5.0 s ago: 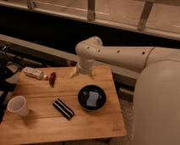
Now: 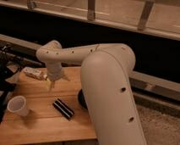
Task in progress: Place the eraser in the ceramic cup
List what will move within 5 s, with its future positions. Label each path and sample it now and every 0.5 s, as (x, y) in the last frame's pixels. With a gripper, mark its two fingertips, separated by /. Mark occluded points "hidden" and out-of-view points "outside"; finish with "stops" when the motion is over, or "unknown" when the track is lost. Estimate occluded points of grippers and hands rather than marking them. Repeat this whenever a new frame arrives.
black and white striped eraser: (64, 109) (64, 109) (64, 109) (64, 109) (63, 109) (62, 108) (61, 106) (60, 105) (59, 104) (59, 103) (58, 102)
robot's right gripper: (50, 92)/(68, 81) (45, 104)/(64, 94) (47, 105)/(66, 95) (47, 106)/(66, 97) (48, 107)/(66, 98) (48, 109)/(66, 99) (50, 111)/(64, 104) (56, 107)/(60, 105) (57, 105)/(58, 104) (56, 104)/(57, 103) (53, 96)/(54, 96)

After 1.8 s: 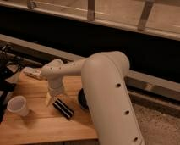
black and white striped eraser: (64, 109) (63, 108) (62, 107) (61, 106) (60, 105) (59, 103) (58, 102) (53, 96) (48, 87) (41, 86) (36, 87)
robot's right gripper: (48, 107)/(66, 98) (48, 107)/(66, 98) (49, 111)/(66, 102) (54, 108)/(62, 105) (57, 106)/(58, 106) (56, 103)/(57, 103) (54, 100)/(56, 99) (48, 89)/(49, 89) (42, 79)/(43, 78) (35, 79)/(36, 78) (31, 77)/(32, 77)

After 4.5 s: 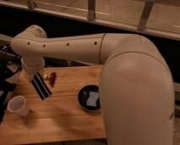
black and white striped eraser: (41, 86) (36, 87) (31, 88) (26, 88) (21, 89) (16, 90) (11, 91) (6, 91) (5, 92) (7, 94) (8, 95)
robot's right gripper: (35, 79)/(36, 78) (31, 77)/(32, 77) (16, 74)/(18, 73) (7, 81)/(9, 80) (4, 82)/(5, 81) (3, 83)/(5, 82) outside outside outside outside outside

